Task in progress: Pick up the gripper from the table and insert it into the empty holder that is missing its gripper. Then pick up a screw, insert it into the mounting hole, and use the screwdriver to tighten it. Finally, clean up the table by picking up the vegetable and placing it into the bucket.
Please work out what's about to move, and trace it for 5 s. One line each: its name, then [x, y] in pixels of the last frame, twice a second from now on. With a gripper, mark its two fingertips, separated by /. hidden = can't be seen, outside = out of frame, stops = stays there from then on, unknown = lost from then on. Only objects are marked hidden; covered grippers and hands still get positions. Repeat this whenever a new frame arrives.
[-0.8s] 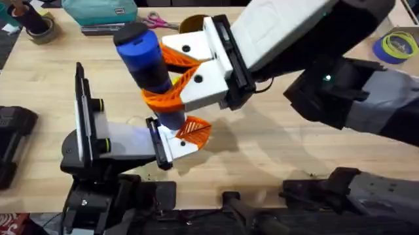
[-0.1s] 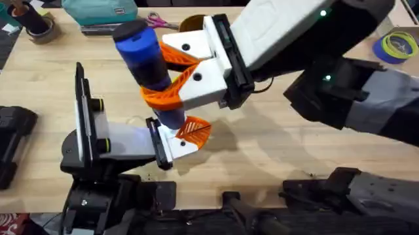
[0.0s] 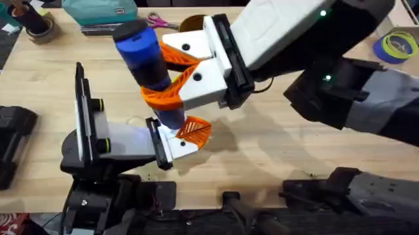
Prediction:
blue electric screwdriver: [151, 76] [143, 62] [134, 37] [205, 29] [262, 30] [288, 53] [296, 78] stops
left gripper: [211, 125]/[211, 127] [211, 125]/[211, 127] [211, 125]/[211, 127] [211, 125]/[211, 127] [211, 125]/[211, 127] [211, 125]/[211, 127] [211, 125]/[211, 127] [207, 115]/[216, 137] [200, 101]/[218, 137] [184, 83]/[211, 113] [154, 59]/[192, 73]
right gripper: [141, 91]/[144, 61] [130, 76]/[135, 45] [105, 39]/[114, 8] [182, 31]/[192, 12] [242, 34]/[251, 21] [269, 61]/[275, 46] [279, 88]/[282, 73] [279, 95]/[283, 70] [285, 66]/[293, 38] [306, 18]/[322, 0] [325, 54]/[367, 34]

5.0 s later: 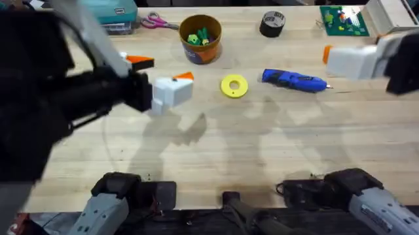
green toy vegetable: hidden hidden [175, 89] [175, 89] [174, 89] [173, 88] [173, 65] [179, 23] [191, 17] [194, 30] [194, 35]
left gripper: [154, 59]/[192, 73] [145, 65]/[182, 75] [144, 73]/[180, 81] [151, 83]/[188, 93] [156, 88]/[187, 96] [162, 89]/[180, 94] [165, 66]/[178, 70] [173, 24]/[186, 28] [184, 18]/[198, 22] [182, 28]/[207, 33] [168, 28]/[210, 36]
right gripper: [325, 54]/[367, 34] [315, 76]/[358, 61] [309, 90]/[352, 77] stops

